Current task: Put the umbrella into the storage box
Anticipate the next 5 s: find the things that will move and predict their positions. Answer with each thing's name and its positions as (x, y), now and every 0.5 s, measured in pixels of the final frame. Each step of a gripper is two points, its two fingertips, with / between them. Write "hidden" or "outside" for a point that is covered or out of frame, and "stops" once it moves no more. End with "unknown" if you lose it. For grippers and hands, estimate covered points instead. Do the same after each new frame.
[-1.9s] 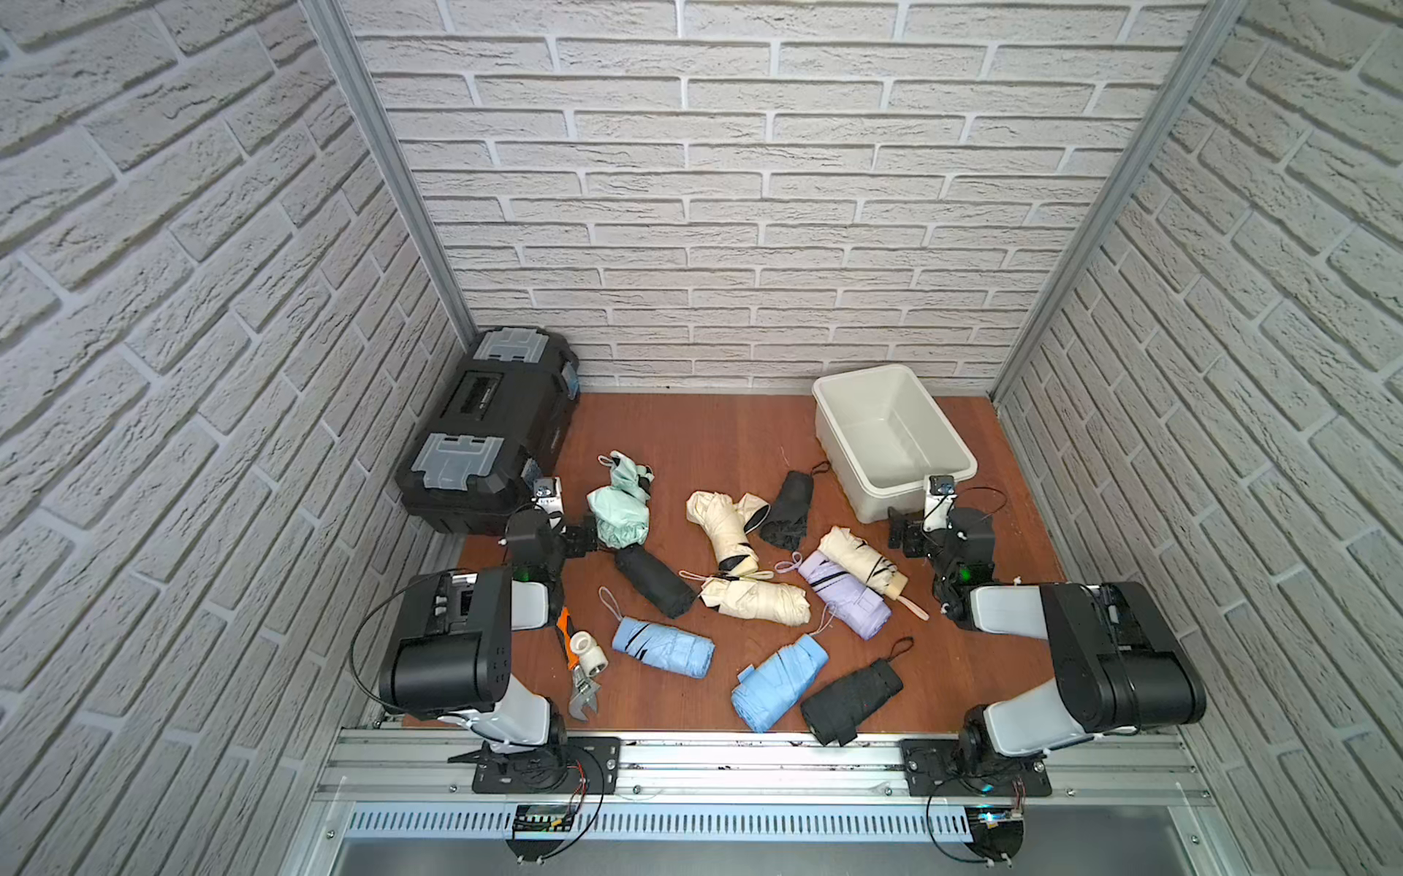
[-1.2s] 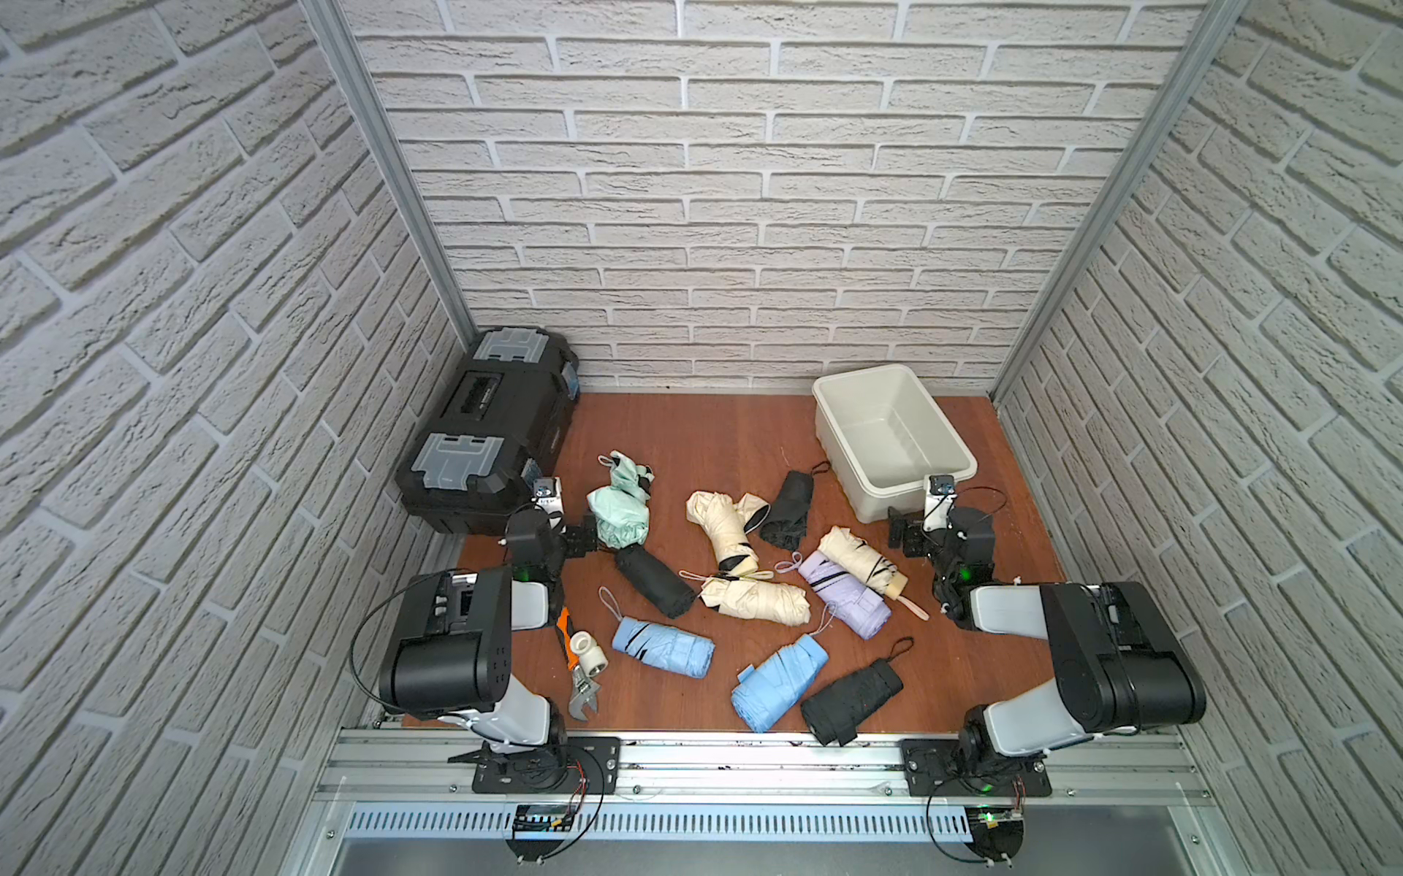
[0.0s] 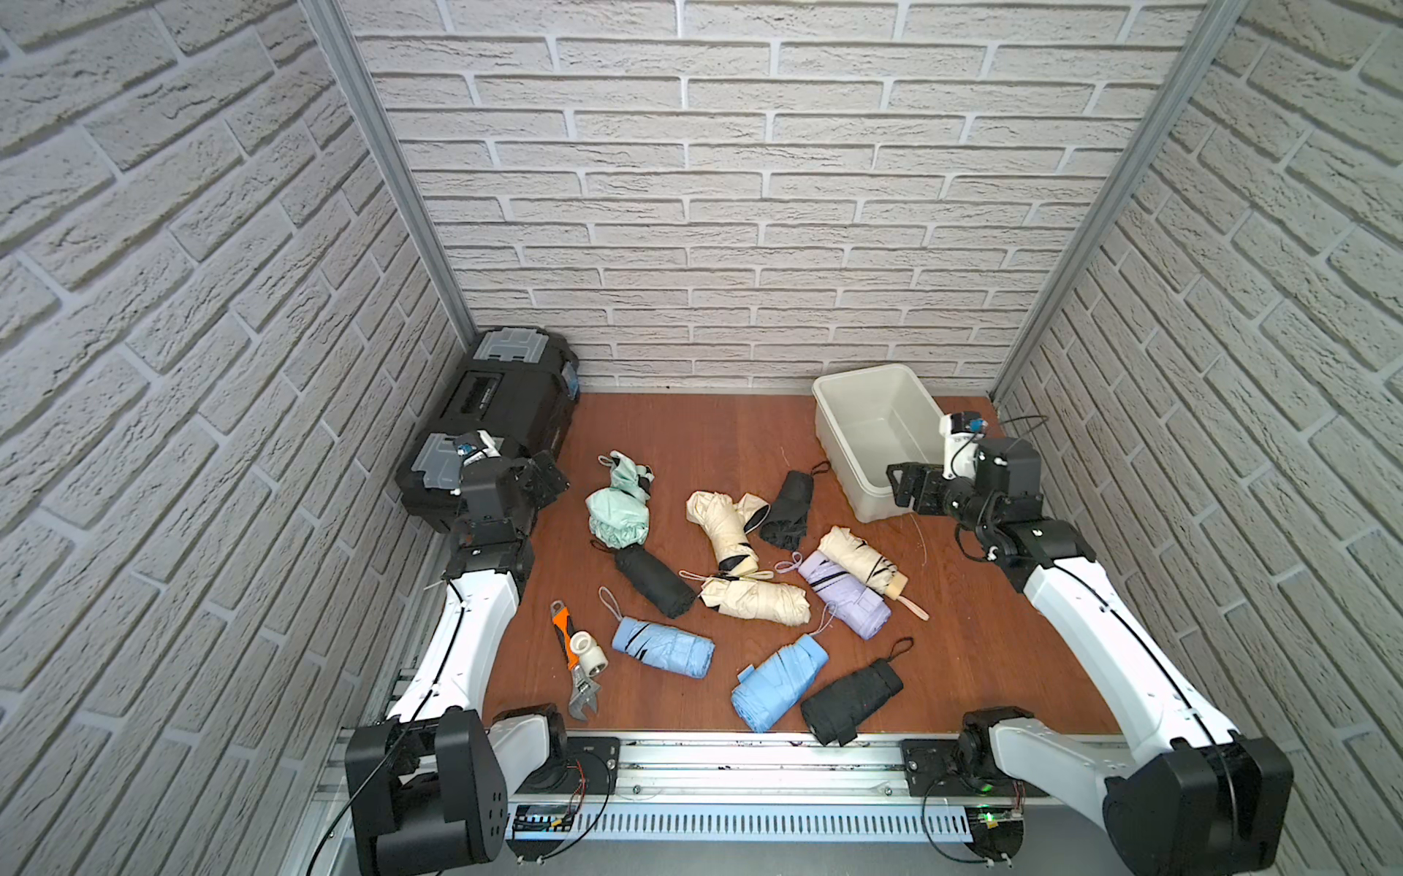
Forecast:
off-white storage box: (892, 440) (892, 440) (892, 440) (891, 439) (868, 438) (848, 439) stops
robot's left gripper: (502, 483)/(550, 455) (576, 492)/(622, 472) (627, 504)/(672, 492) (633, 509)/(677, 499) (633, 513)/(677, 502) (638, 524)/(683, 514) (673, 522)/(722, 510) (682, 523)/(730, 512) (695, 520)/(741, 509) (705, 516)/(739, 507) (699, 508)/(724, 499)
robot's right gripper: (888, 470)/(933, 473) (801, 472)/(843, 454) (817, 455)/(853, 436) (829, 448)/(846, 439) (825, 450)/(830, 446) (813, 474)/(822, 463) (817, 462)/(857, 437) (833, 499)/(877, 486) (838, 510)/(883, 500) (842, 511)/(887, 501) (831, 518)/(871, 508)

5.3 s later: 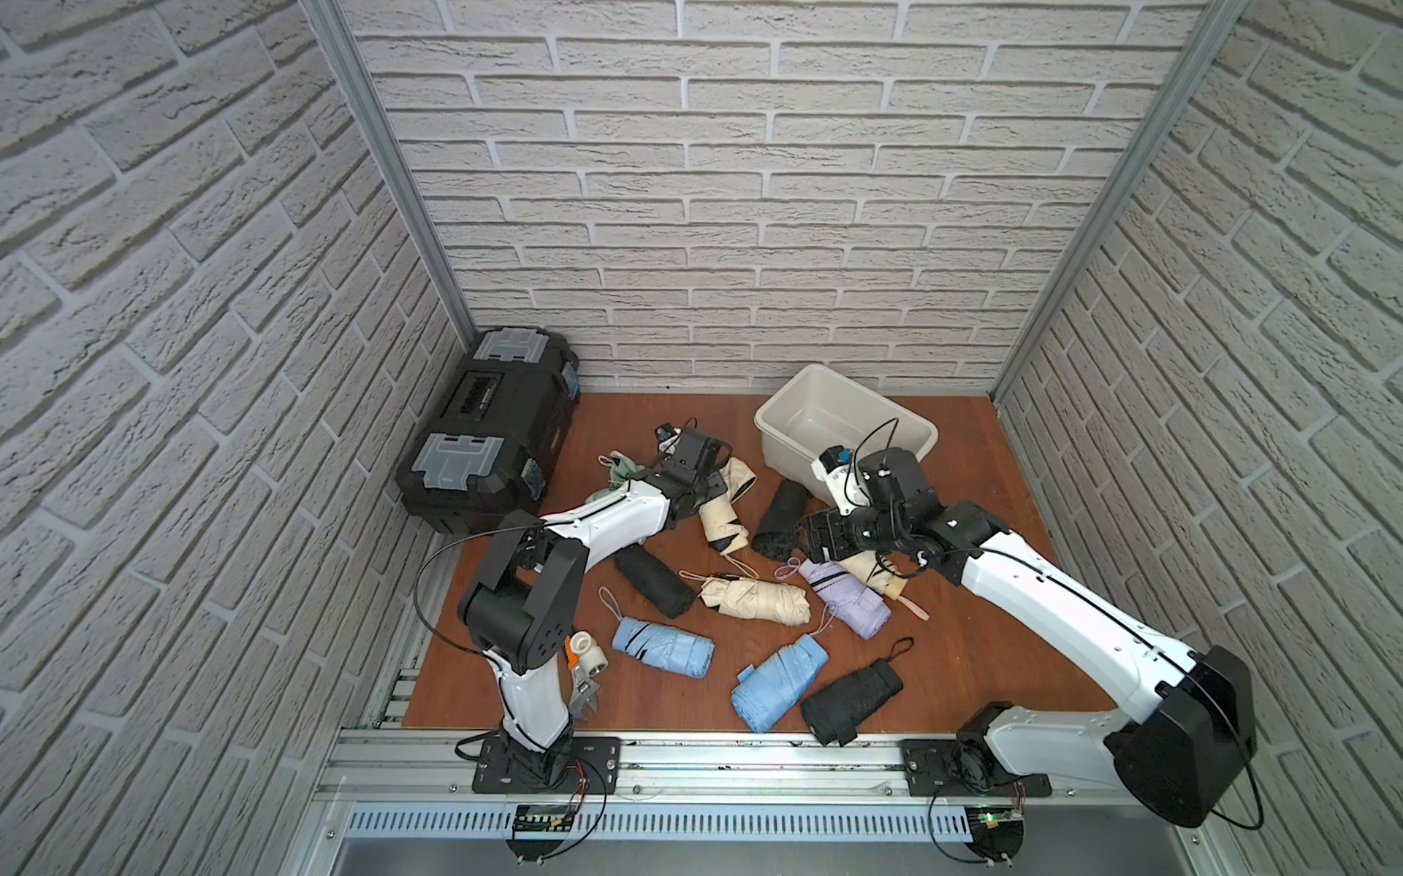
beige umbrella with black lining: (717, 508) (706, 502) (710, 475) (706, 474) (701, 475) (704, 492) (710, 507) (718, 519) stops
robot's left gripper: (693, 488)/(715, 476) (684, 490)/(699, 476) (692, 470)/(703, 452) (689, 472)/(698, 452) (674, 485)/(695, 440) (622, 431)/(678, 446) (680, 459)/(701, 522) (720, 490)/(729, 553) (720, 512)/(721, 558) stops
robot's right gripper: (787, 537)/(825, 523) (735, 546)/(771, 531) (706, 527)/(735, 513) (704, 510)/(722, 500) (703, 511)/(713, 505) (726, 511)/(737, 503) (754, 541)/(763, 531) (748, 544)/(754, 532) (737, 547)/(742, 537) (730, 544)/(738, 534) (731, 509)/(757, 497)

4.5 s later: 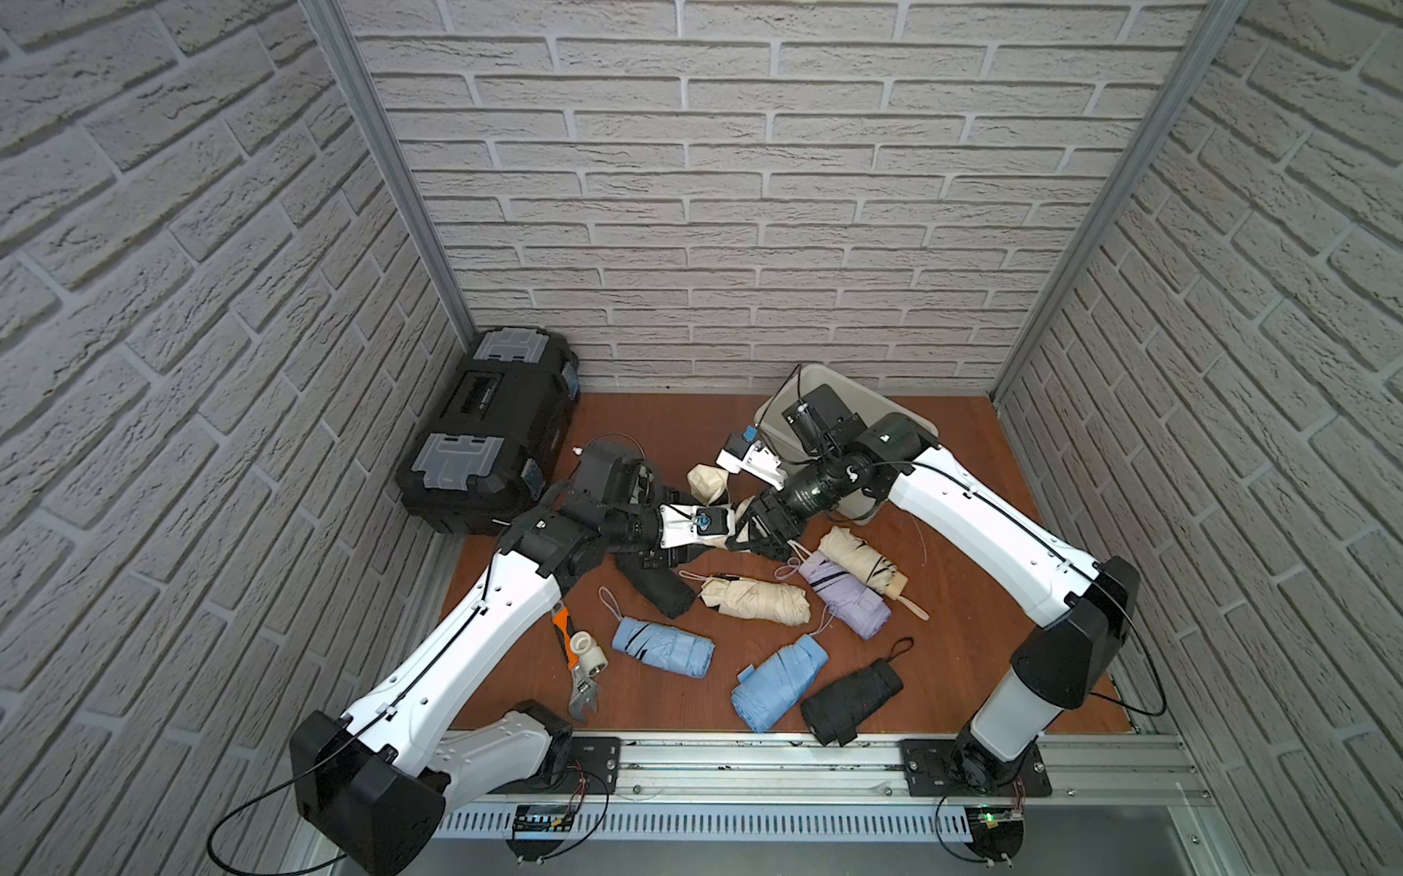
off-white storage box: (844, 440) (844, 440) (844, 440) (844, 440) (816, 441) (768, 442) (749, 458) (735, 471) stops
beige umbrella with black lining: (717, 519) (722, 524) (716, 507) (702, 475) (693, 468) (678, 458) (687, 469) (696, 480) stops
cream folded umbrella: (756, 600) (756, 600) (756, 600) (756, 600) (756, 602) (756, 604) (757, 623) (758, 639) stops
black folded umbrella: (778, 519) (778, 519) (778, 519) (778, 519) (775, 528) (770, 544) (767, 562) (765, 576) stops
robot's left gripper: (714, 515)/(715, 547) (715, 522)/(718, 550) (711, 499)/(724, 521) (696, 473)/(716, 486) (689, 468)/(710, 478) (667, 461)/(691, 466) (667, 468)/(691, 469) (694, 453)/(716, 449) (693, 477)/(714, 470) (686, 485)/(708, 475) (676, 479)/(716, 462)
robot's right gripper: (729, 544)/(738, 534) (731, 509)/(757, 497) (904, 453)/(958, 470) (881, 471)/(922, 485) (888, 471)/(899, 475) (838, 452)/(846, 453) (805, 470)/(813, 469) (797, 481)/(837, 476) (853, 466)/(904, 471) (873, 469)/(926, 480) (858, 485)/(912, 491)

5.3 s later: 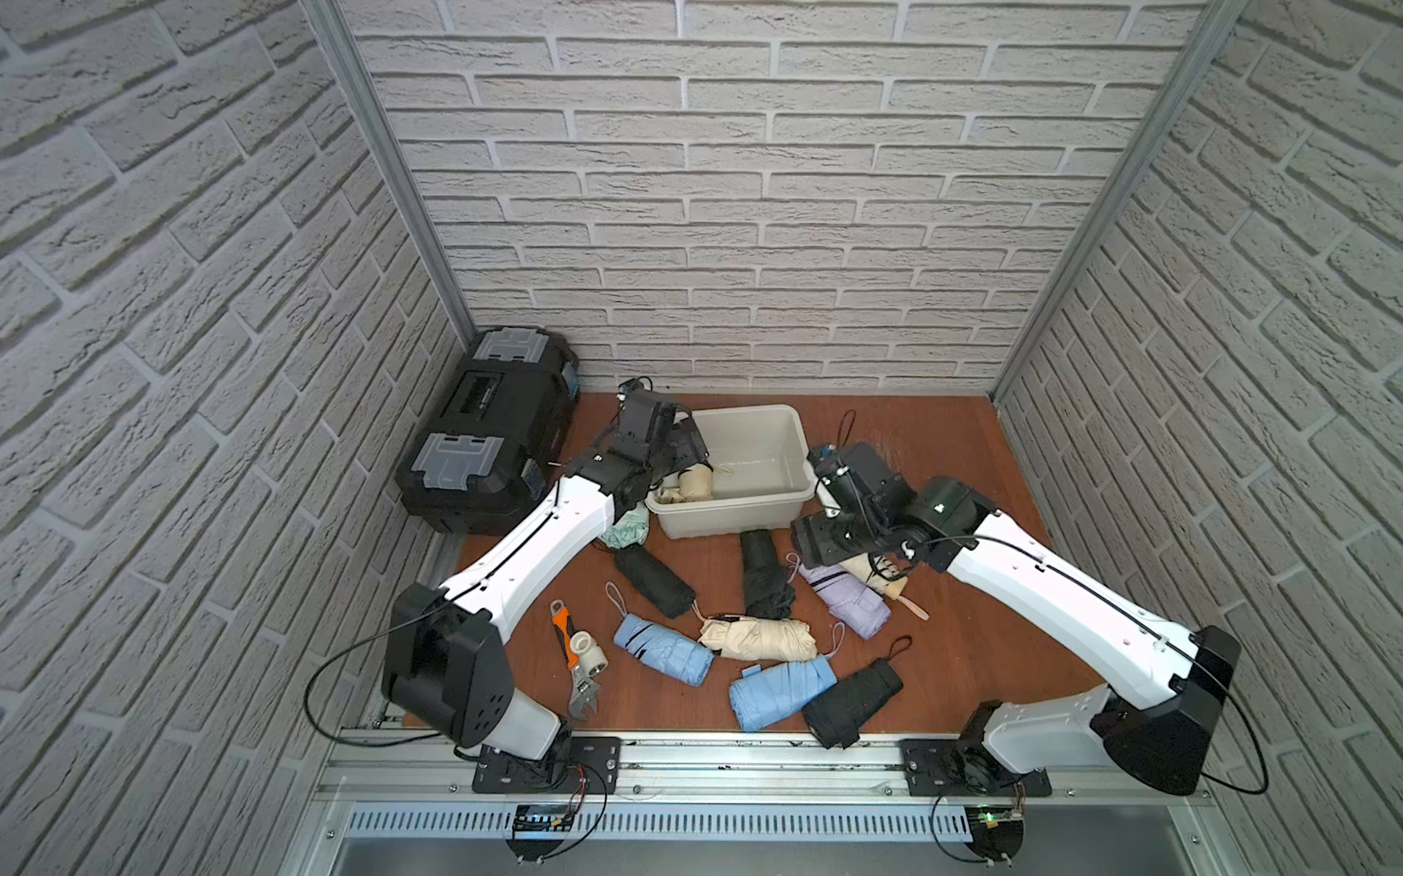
cream folded umbrella: (758, 639) (758, 639) (758, 639) (758, 639) (761, 636) (768, 626) (755, 576) (723, 499) (723, 486) stops
robot's left gripper: (657, 454)/(699, 436) (586, 465)/(622, 440) (574, 464)/(610, 438) (575, 465)/(610, 438) (572, 464)/(608, 437) (568, 459)/(607, 434) (570, 465)/(609, 438) (604, 482)/(639, 460) (628, 480)/(655, 467) (648, 471)/(668, 463) (650, 470)/(672, 462)
robot's right gripper: (794, 540)/(843, 523) (751, 657)/(761, 605) (746, 667)/(745, 616) (741, 665)/(739, 620) (738, 653)/(737, 630) (743, 641)/(746, 617) (736, 578)/(746, 558) (697, 473)/(717, 465) (708, 443)/(729, 442) (713, 453)/(733, 452) (715, 479)/(734, 478)

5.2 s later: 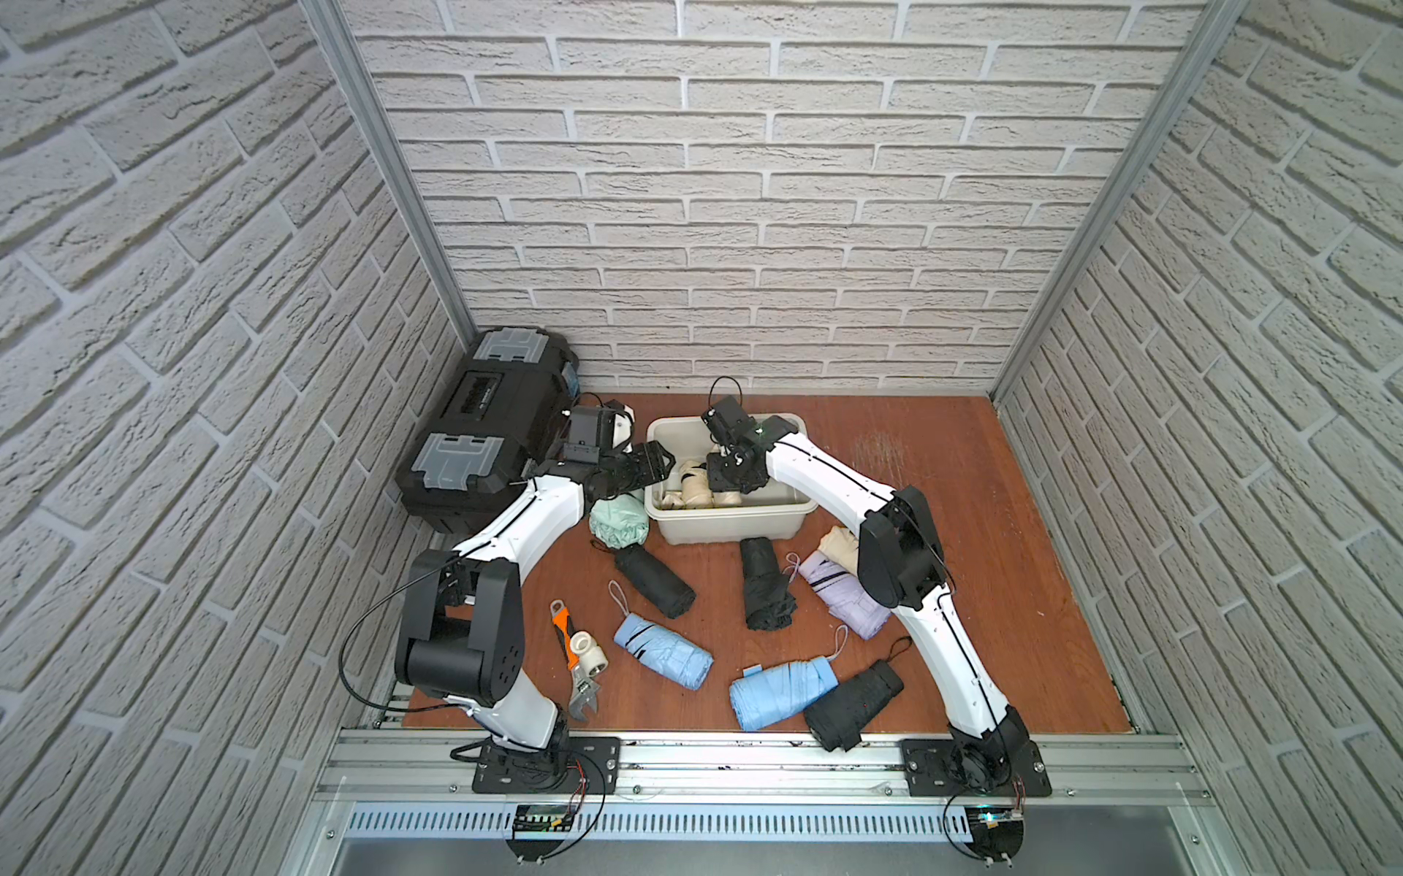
light blue folded umbrella: (662, 650) (662, 650) (662, 650) (662, 650) (662, 650) (662, 650) (662, 651) (666, 654) (673, 632) (708, 540) (737, 488)
robot's left gripper: (647, 471)/(675, 461) (629, 457)/(666, 441) (591, 489)/(623, 459) (582, 545)/(608, 507) (571, 551)/(595, 511) (564, 550)/(587, 510) (563, 549)/(588, 509) (557, 538)/(585, 500) (558, 516)/(589, 482) (595, 491)/(625, 466) (621, 486)/(650, 471)
robot's right gripper: (714, 482)/(733, 481) (708, 478)/(756, 476) (719, 463)/(772, 446) (746, 505)/(795, 486) (668, 676)/(692, 615) (666, 685)/(688, 626) (664, 683)/(685, 632) (665, 673)/(676, 645) (679, 659)/(691, 631) (711, 568)/(732, 551) (735, 495)/(761, 491)

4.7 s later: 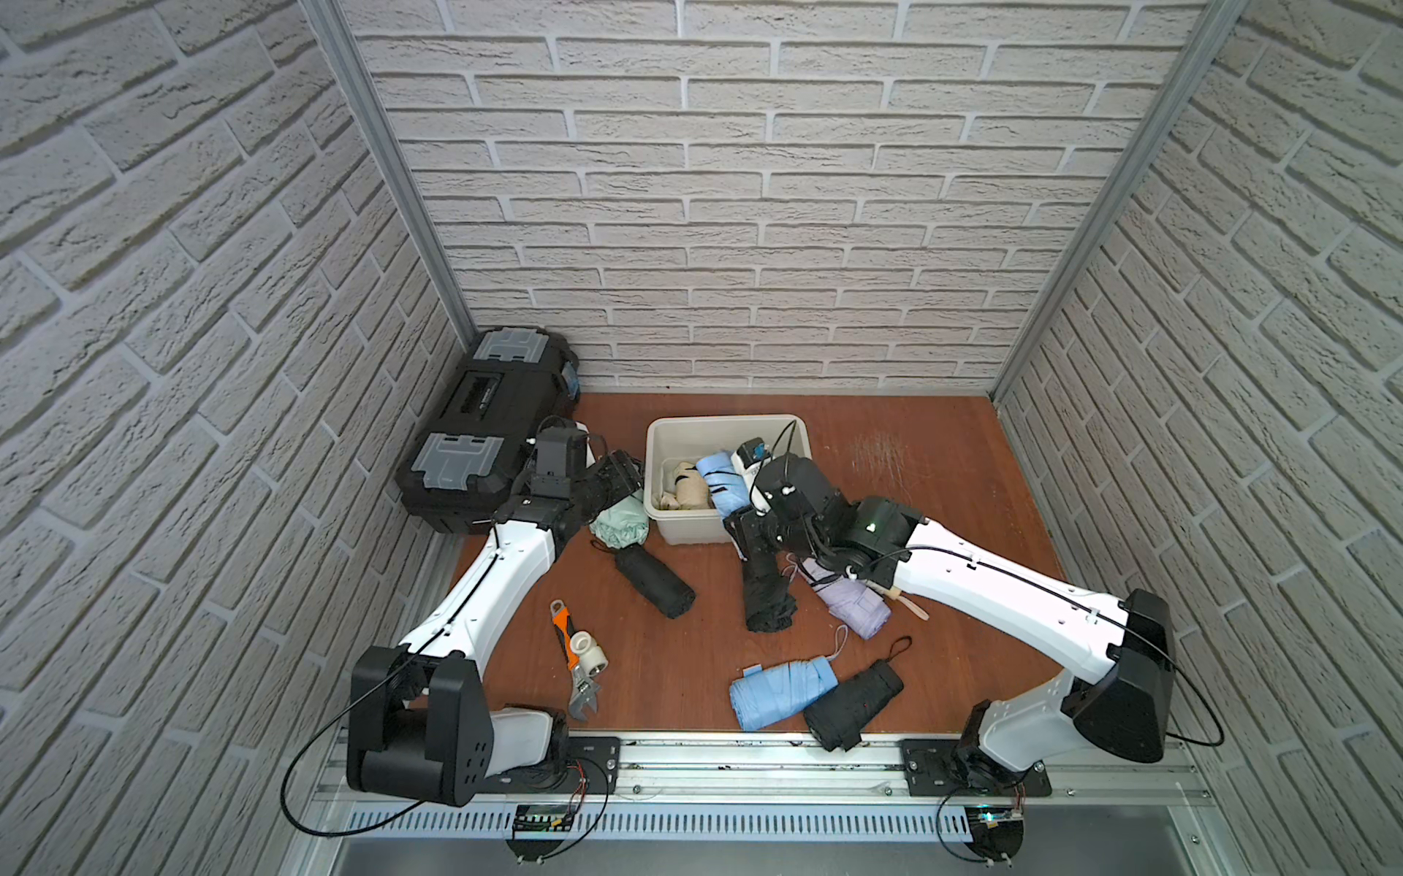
light blue folded umbrella: (730, 495) (741, 484) (752, 473) (756, 481) (756, 486) (756, 486) hidden (756, 486) stops
robot's left gripper: (612, 487)/(642, 466) (626, 483)/(650, 471) (644, 480)/(660, 474) (653, 477)/(666, 472) (653, 478)/(670, 473) (647, 480)/(674, 470) (620, 490)/(652, 468) (610, 555)/(637, 518) (613, 584)/(640, 546) (632, 582)/(660, 547) (625, 602)/(653, 564)
robot's right gripper: (724, 525)/(748, 514) (736, 490)/(761, 487) (742, 471)/(766, 470) (745, 495)/(767, 493) (737, 491)/(778, 488) (727, 481)/(777, 476) (710, 514)/(758, 492) (727, 553)/(776, 532) (754, 567)/(806, 549) stops

